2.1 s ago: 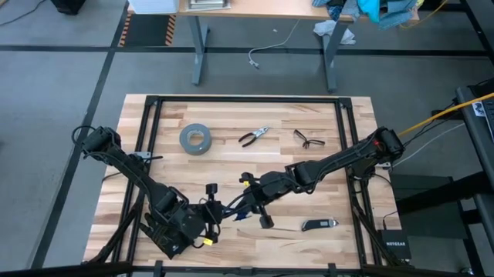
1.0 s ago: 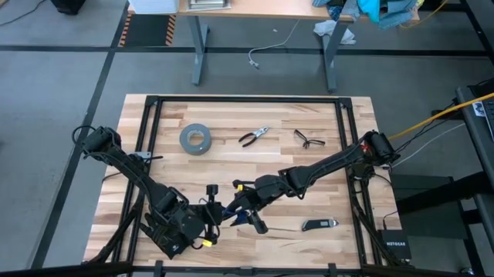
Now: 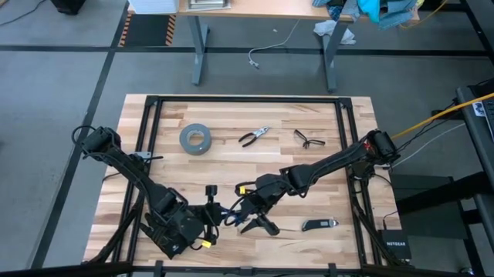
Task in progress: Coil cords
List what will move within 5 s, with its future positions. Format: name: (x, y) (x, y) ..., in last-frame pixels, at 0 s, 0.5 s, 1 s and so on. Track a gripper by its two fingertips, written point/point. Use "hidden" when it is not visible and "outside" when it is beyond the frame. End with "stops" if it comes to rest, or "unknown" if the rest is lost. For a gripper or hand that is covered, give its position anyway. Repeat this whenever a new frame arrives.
robot's right gripper: (241, 234)/(236, 228) (247, 222)/(246, 221) (255, 218)/(254, 217) (259, 217)/(257, 212) (262, 221)/(260, 215) (257, 218)/(256, 212) (253, 222)/(251, 216) (250, 214)/(249, 208) (248, 212)/(247, 206) (245, 217)/(244, 211) (242, 217)/(241, 211)

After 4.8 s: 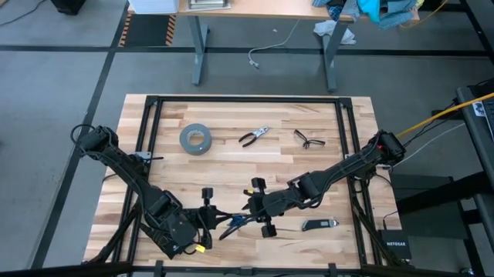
blue coiled cable: (239, 221) (239, 222) (239, 221) (239, 216) (240, 198) (248, 188) (256, 198) (248, 198) (242, 197) stops
robot's left gripper: (232, 216)/(232, 216) (233, 217)/(233, 217) (233, 217)/(233, 217) (231, 217)/(231, 223) (221, 202)/(224, 213) (247, 207)/(249, 219) (263, 206)/(263, 218) (266, 203)/(265, 215) (268, 200)/(266, 213) (268, 202)/(267, 209) (269, 206)/(269, 207)
robot's right gripper: (244, 215)/(243, 209) (241, 216)/(240, 211) (240, 215)/(240, 215) (240, 212)/(240, 212) (241, 188)/(241, 188) (252, 179)/(252, 179) (261, 188)/(261, 188) (255, 191)/(255, 191) (246, 188)/(246, 188) stops

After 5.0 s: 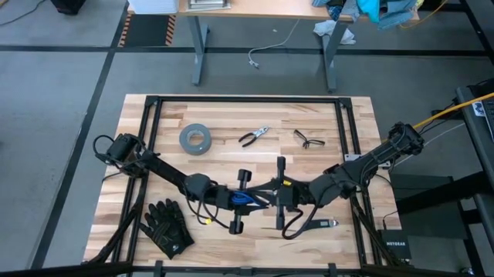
blue coiled cable: (244, 199) (246, 199) (252, 195) (252, 192) (252, 189) (251, 187) (252, 186) (253, 188) (255, 192) (259, 193) (263, 195)
robot's left gripper: (269, 206)/(269, 207) (272, 205)/(272, 205) (273, 198)/(273, 199) (269, 194)/(269, 195) (268, 195)/(268, 196) (260, 191)/(260, 192) (243, 195)/(244, 198) (261, 218)/(261, 221) (279, 220)/(279, 223) (284, 220)/(284, 223) (289, 215)/(288, 218)
robot's right gripper: (246, 188)/(246, 188) (248, 188)/(248, 188) (254, 185)/(254, 185) (256, 184)/(256, 184) (256, 182)/(256, 182) (258, 180)/(258, 180) (258, 179)/(258, 178) (258, 178)/(258, 178) (261, 185)/(261, 185) (262, 185)/(262, 185) (270, 191)/(270, 191)

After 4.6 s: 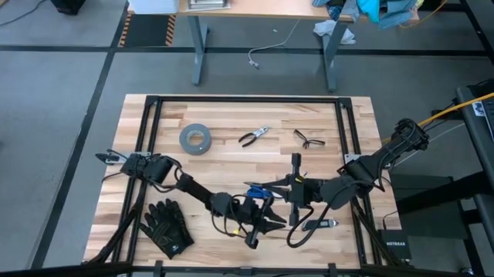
blue coiled cable: (260, 193) (263, 195) (267, 198) (270, 200) (270, 201) (270, 202) (271, 202) (271, 202) (273, 202) (273, 206) (272, 210)
robot's left gripper: (286, 223)/(285, 226) (290, 213)/(289, 216) (301, 202)/(301, 206) (301, 198)/(302, 204) (300, 192)/(302, 206) (303, 190)/(304, 198) (301, 195)/(301, 196) (294, 202)/(294, 203) (279, 202)/(279, 202) (267, 204)/(267, 204) (263, 207)/(263, 207)
robot's right gripper: (263, 185)/(263, 185) (273, 191)/(273, 191) (274, 193)/(274, 193) (274, 193)/(274, 193) (274, 193)/(274, 193) (274, 195)/(274, 195) (275, 195)/(275, 195) (276, 195)/(276, 195) (279, 196)/(279, 196) (280, 201)/(280, 201) (280, 206)/(280, 206)

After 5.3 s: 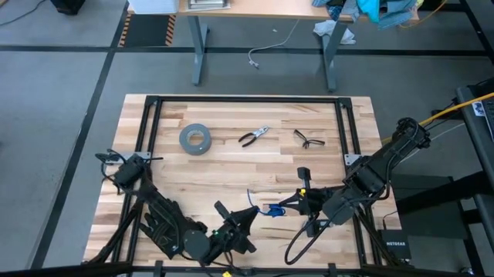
blue coiled cable: (272, 209) (268, 200) (262, 205) (265, 201) (267, 202) (267, 202) (267, 200) (273, 203) (284, 210) (293, 215) (293, 215)
robot's left gripper: (258, 207)/(258, 207) (253, 199)/(253, 199) (253, 200)/(253, 200) (251, 201)/(251, 201) (250, 201)/(250, 202) (249, 201)/(250, 205) (256, 203)/(261, 212) (271, 199)/(276, 210) (289, 194)/(294, 207) (301, 197)/(303, 211) (305, 195)/(305, 209)
robot's right gripper: (281, 205)/(281, 205) (279, 197)/(279, 196) (270, 197)/(270, 196) (273, 193)/(273, 193) (275, 194)/(275, 194) (277, 194)/(277, 194) (272, 193)/(272, 192) (272, 195)/(272, 195) (284, 204)/(284, 204) (296, 209)/(296, 209) (296, 209)/(296, 209)

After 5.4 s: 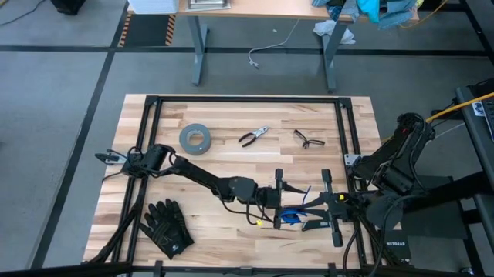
robot's left gripper: (306, 195)/(306, 206) (308, 190)/(307, 201) (308, 192)/(306, 203) (308, 194)/(306, 202) (307, 199)/(305, 208) (307, 198)/(306, 205) (309, 199)/(307, 206) (309, 196)/(307, 203) (309, 195)/(307, 201) (308, 193)/(308, 194) (304, 196)/(304, 196)

